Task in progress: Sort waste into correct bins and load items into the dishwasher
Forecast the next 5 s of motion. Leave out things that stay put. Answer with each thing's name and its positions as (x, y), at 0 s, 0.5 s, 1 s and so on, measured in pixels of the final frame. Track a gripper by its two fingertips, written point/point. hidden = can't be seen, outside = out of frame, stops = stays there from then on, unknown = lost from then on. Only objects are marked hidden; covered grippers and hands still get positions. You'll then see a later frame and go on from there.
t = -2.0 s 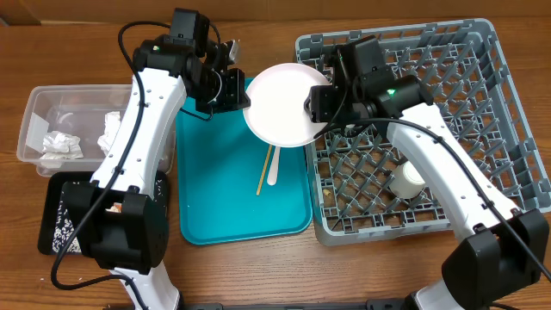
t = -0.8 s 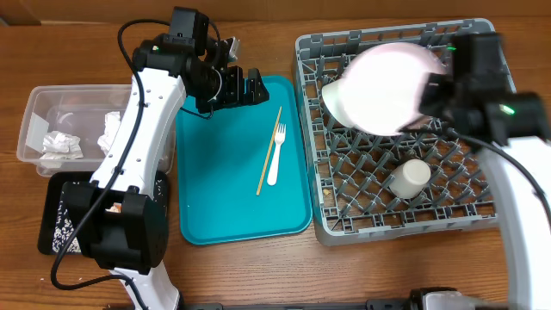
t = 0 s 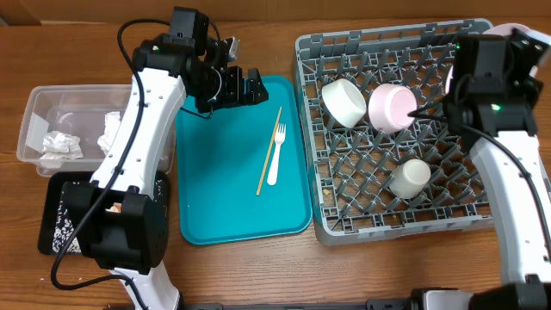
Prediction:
pink plate: (492, 72) (470, 81) (461, 78) (456, 77) (450, 88) (449, 98) stops
robot's left gripper: (230, 103)/(266, 96) (230, 103)/(266, 96) (230, 103)/(266, 96) (230, 103)/(266, 96) (230, 103)/(266, 96) (230, 103)/(266, 96) (230, 103)/(266, 95) (230, 103)/(266, 95) (230, 103)/(266, 95) (221, 96)/(257, 87) (144, 81)/(174, 58)
robot's right gripper: (528, 85)/(528, 85) (497, 74)/(497, 74) (496, 59)/(496, 59) (489, 56)/(489, 56) (479, 62)/(479, 62) (463, 72)/(490, 58) (428, 55)/(468, 38) (337, 104)/(379, 98) (291, 146)/(322, 143) (254, 170)/(284, 166) (244, 174)/(272, 172)

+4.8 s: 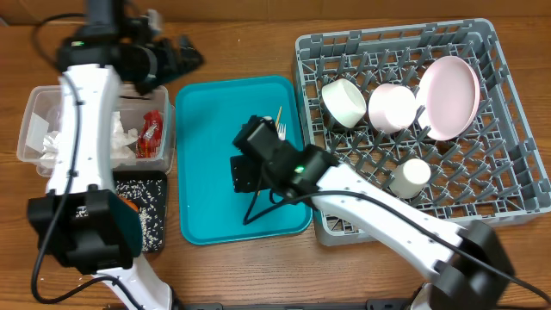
robot's left gripper: (167, 78)/(199, 59) (141, 82)/(172, 59) (134, 84)/(167, 61) stops
robot's right gripper: (235, 173)/(264, 169) (247, 155)/(275, 154) (247, 144)/(286, 145) (261, 144)/(279, 145) (272, 141)/(288, 144) (265, 148)/(283, 149) (265, 146)/(280, 147) (274, 145)/(285, 146) (278, 148)/(287, 149) (275, 154)/(284, 156) (278, 155)/(282, 156)

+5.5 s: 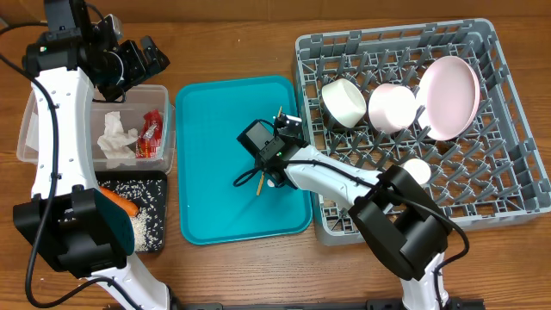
white plastic fork: (275, 156) (276, 156) (281, 152) (350, 139) (386, 131) (383, 143) (376, 155) (372, 154) stops
robot's right gripper: (278, 157)/(281, 158) (274, 156)/(278, 156) (274, 154)/(277, 153) (348, 139)/(352, 139) (390, 130)/(394, 131) (385, 145)/(389, 145) (375, 158)/(378, 158) (369, 154)/(390, 150) (319, 114)/(334, 114) (244, 143)/(271, 144) (231, 160)/(270, 163)

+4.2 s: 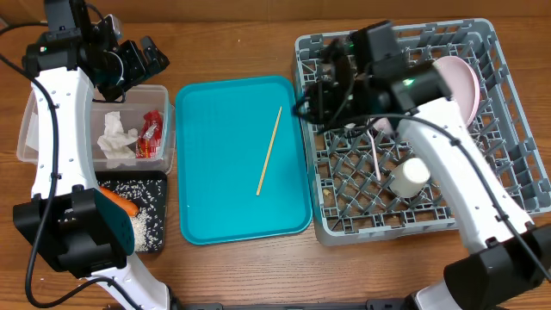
wooden chopstick: (269, 151) (269, 151) (269, 151) (269, 151) (269, 151) (269, 151) (269, 151) (268, 151) (268, 150) (272, 142) (277, 132)
robot's right gripper: (292, 113)/(304, 114) (220, 158)/(256, 157) (251, 155)/(288, 165) (263, 147)/(287, 157) (266, 143)/(283, 151) (255, 152)/(271, 155) (260, 154)/(274, 156) (265, 153)/(273, 154) (269, 153)/(269, 153) (270, 155)/(270, 155) (281, 138)/(281, 138)

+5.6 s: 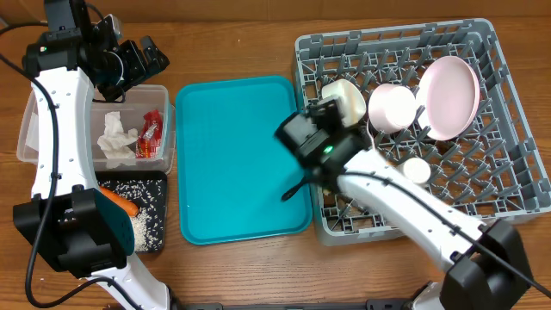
wooden chopstick: (350, 135) (380, 135) (374, 148) (367, 160) (365, 165) stops
robot's right gripper: (360, 139)/(360, 138) (385, 140)/(386, 140) (373, 146)/(374, 146) (363, 150)/(378, 146) (363, 135)/(374, 133) (474, 195)/(526, 177) (485, 252)/(546, 227) (466, 252)/(525, 230) (448, 273)/(504, 255) (445, 283)/(501, 267) (448, 266)/(504, 244)

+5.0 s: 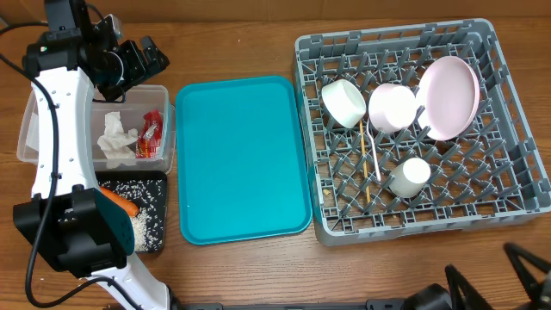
robot's right gripper: (448, 266)/(504, 244) (413, 232)/(464, 204) (363, 209)/(404, 179) (350, 208)/(388, 176) (343, 208)/(379, 176) (369, 186)/(409, 170) (381, 179)/(423, 173) (397, 175)/(441, 174) stops

